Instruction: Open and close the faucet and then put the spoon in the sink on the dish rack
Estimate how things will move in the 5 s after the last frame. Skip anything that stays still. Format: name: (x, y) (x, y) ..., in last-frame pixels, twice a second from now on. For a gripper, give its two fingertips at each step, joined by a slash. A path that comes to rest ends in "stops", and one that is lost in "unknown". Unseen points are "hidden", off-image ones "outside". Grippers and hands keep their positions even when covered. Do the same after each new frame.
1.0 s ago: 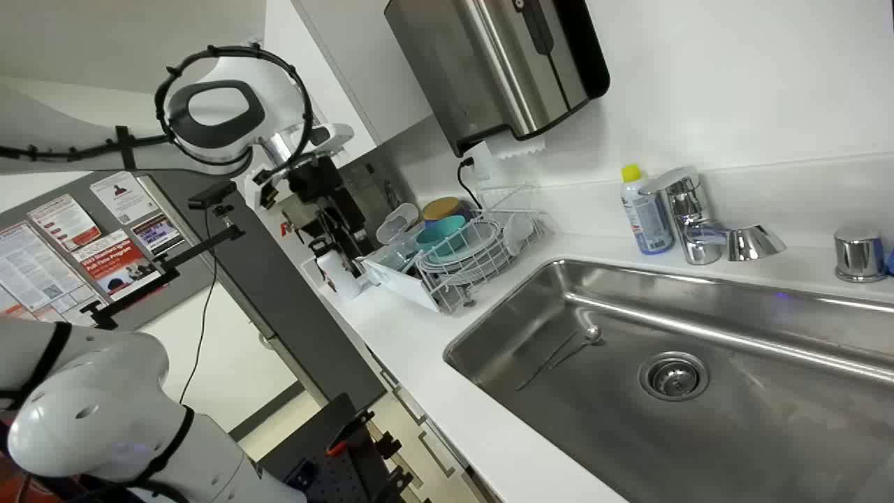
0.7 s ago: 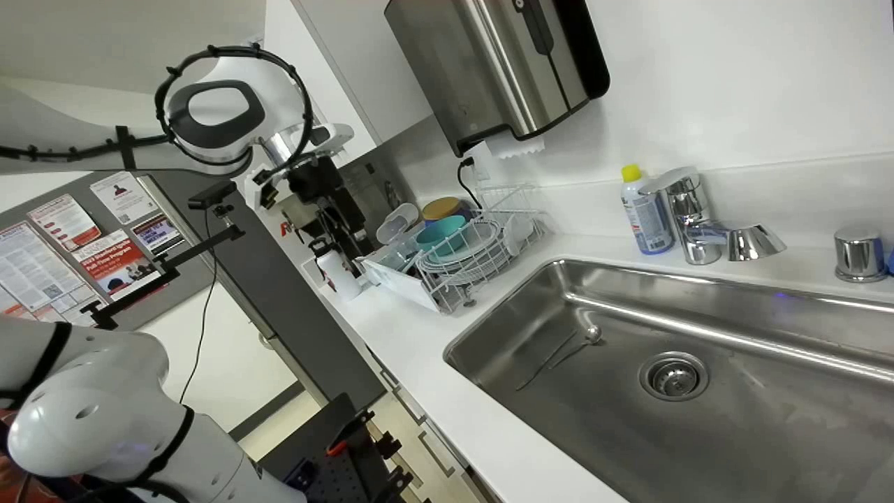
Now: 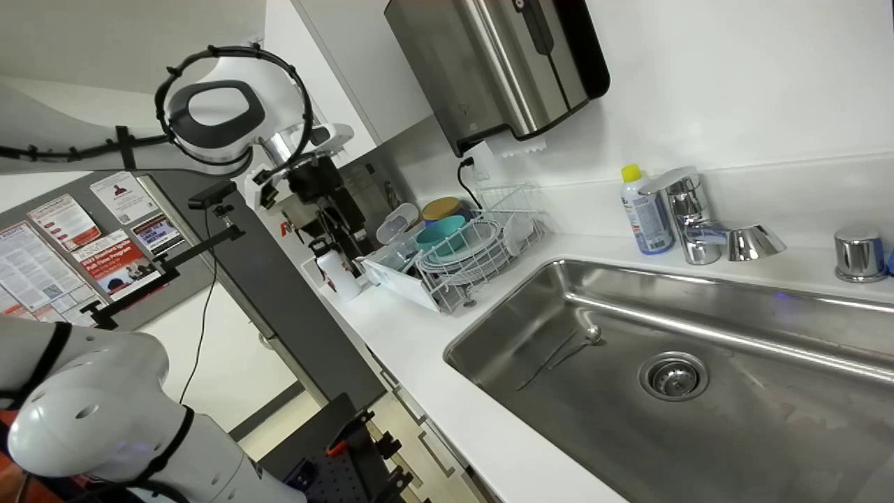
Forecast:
gripper: (371, 252)/(356, 257) (409, 222)/(395, 222) (480, 216)/(467, 207) (519, 258)/(507, 241) (519, 260)/(511, 235) (536, 271)/(538, 233) (557, 295)/(572, 252) (574, 282)/(596, 238) (578, 278)/(600, 235) (593, 263)/(615, 219) (623, 245)/(641, 199)

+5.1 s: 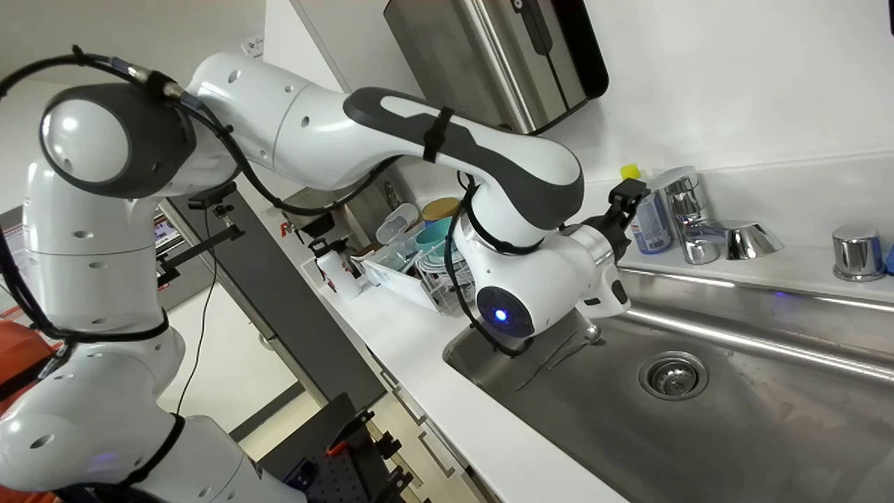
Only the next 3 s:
gripper: (626, 241)/(642, 195) (636, 231)/(636, 185) (638, 230)/(633, 183) (646, 221)/(629, 175) (637, 221)/(619, 177) (641, 211)/(623, 166) (646, 198)/(633, 166)

